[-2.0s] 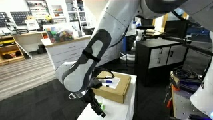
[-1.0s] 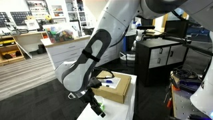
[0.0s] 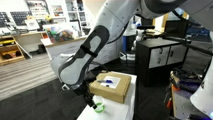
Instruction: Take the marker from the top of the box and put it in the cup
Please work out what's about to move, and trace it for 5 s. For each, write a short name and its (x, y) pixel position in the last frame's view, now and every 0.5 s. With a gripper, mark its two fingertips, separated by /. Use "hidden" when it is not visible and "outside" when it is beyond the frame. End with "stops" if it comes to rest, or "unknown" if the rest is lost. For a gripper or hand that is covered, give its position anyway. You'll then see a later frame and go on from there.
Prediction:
gripper: (92, 99)/(96, 107) (87, 90)/(89, 98) (88, 80)/(88, 89) (96, 77)/(94, 85) (103, 76)/(101, 83) (103, 78)/(101, 85) (103, 76)/(101, 84) (105, 76)/(102, 83) (108, 78)/(105, 85) (111, 79)/(108, 86) (112, 77)/(109, 84)

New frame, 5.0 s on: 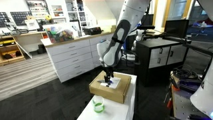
marker with blue cap: (105, 81) (105, 81) (105, 81) (105, 81) (104, 81) (103, 81) (102, 80) (99, 85) (97, 90) (98, 91) (100, 92)
gripper: (112, 77)/(109, 84) (111, 78)/(108, 85) (110, 79)/(108, 86) (111, 79)/(109, 86) (110, 82)/(109, 85) (110, 82)/(109, 84) (108, 80)/(107, 82) (105, 80)/(104, 81) (105, 88)/(104, 90) (104, 85)/(103, 88) (106, 86)/(106, 89)

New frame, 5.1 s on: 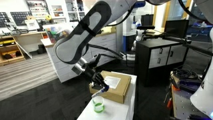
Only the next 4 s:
marker with blue cap: (100, 92) (102, 94) (103, 95) (102, 97) (102, 100) (101, 101) stops
gripper: (107, 87)/(107, 90) (109, 89)/(109, 91) (109, 90)/(109, 92) (108, 91)/(108, 93) (107, 94)/(107, 96) (107, 95)/(107, 98) (105, 92)/(105, 99) (99, 89)/(99, 98) (90, 86)/(88, 96)

